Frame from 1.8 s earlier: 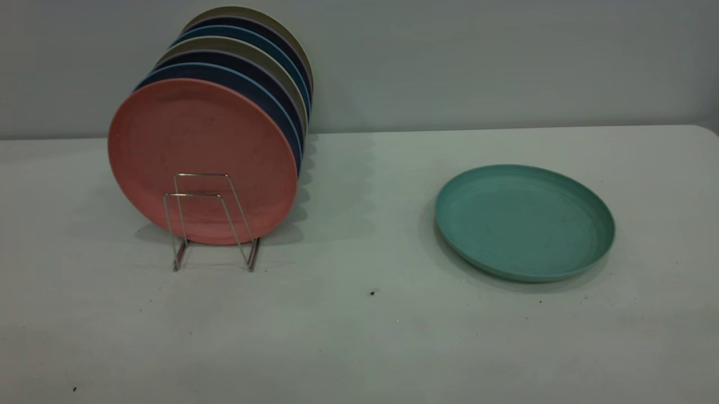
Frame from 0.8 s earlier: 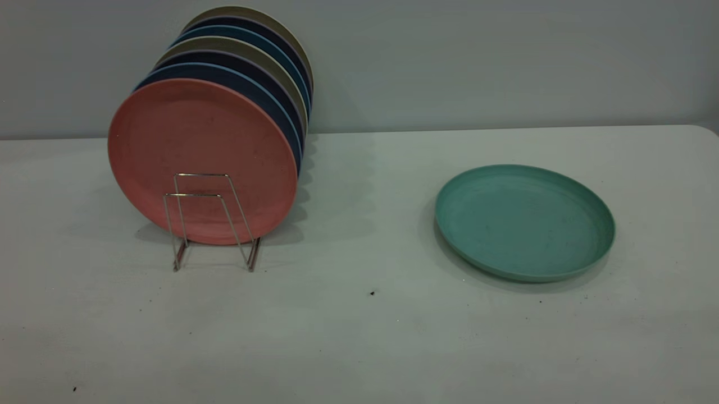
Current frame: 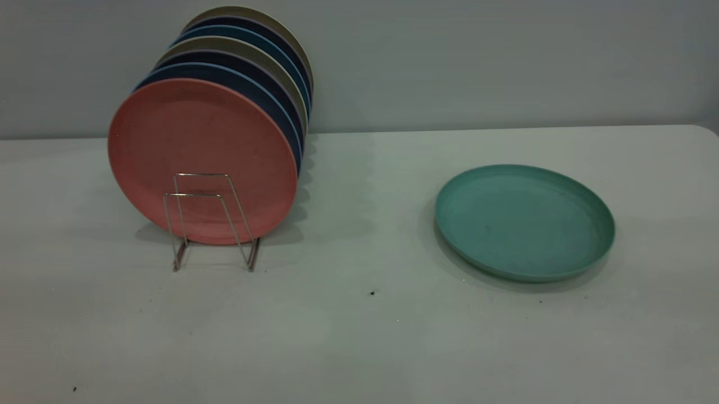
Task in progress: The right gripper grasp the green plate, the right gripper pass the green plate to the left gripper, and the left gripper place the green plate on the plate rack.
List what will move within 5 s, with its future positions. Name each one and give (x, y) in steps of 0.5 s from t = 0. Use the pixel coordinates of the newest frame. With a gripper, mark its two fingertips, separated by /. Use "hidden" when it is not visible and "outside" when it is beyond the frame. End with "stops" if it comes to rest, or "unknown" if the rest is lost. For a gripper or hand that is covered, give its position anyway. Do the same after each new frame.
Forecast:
green plate: (525, 222) (525, 222) (525, 222) (525, 222) (525, 222) (514, 224) (471, 203) (422, 191) (414, 185) (407, 180) (231, 66)
robot's left gripper: outside outside (199, 135)/(240, 133) (321, 177)/(363, 176) (327, 178)/(369, 177) (330, 176)/(372, 172) (336, 170)/(379, 161) (345, 194)/(382, 183) (363, 188)/(371, 185) (353, 166)/(361, 165) outside
robot's right gripper: outside (706, 127)/outside (604, 182)/(642, 192) (594, 203)/(624, 215) (588, 224)/(615, 238) (583, 236)/(585, 237) (541, 206)/(542, 206) (491, 185)/(492, 186) (490, 186)/(492, 188) (506, 65)/(528, 87) outside

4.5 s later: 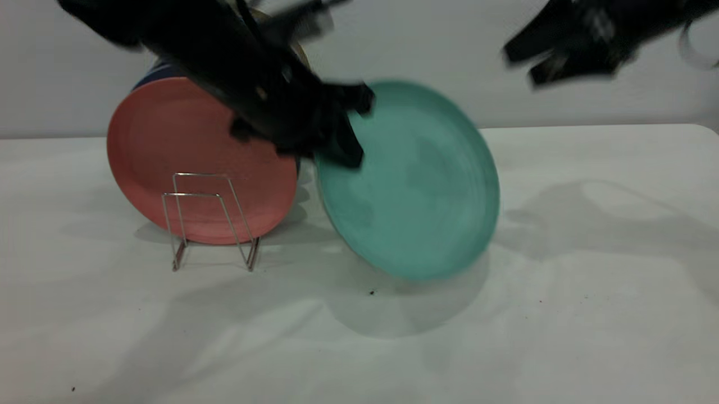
green plate: (407, 180) (224, 61) (135, 27) (137, 66) (151, 104) (162, 133) (178, 169) (189, 180) stops
robot's left gripper: (352, 160)/(360, 159) outside outside outside/(117, 3) (134, 36)/(133, 45) (150, 84)/(149, 93) (152, 84)/(151, 106) (130, 28)/(137, 53) outside outside outside
robot's right gripper: (510, 56)/(532, 78) outside outside outside outside outside outside outside outside outside outside

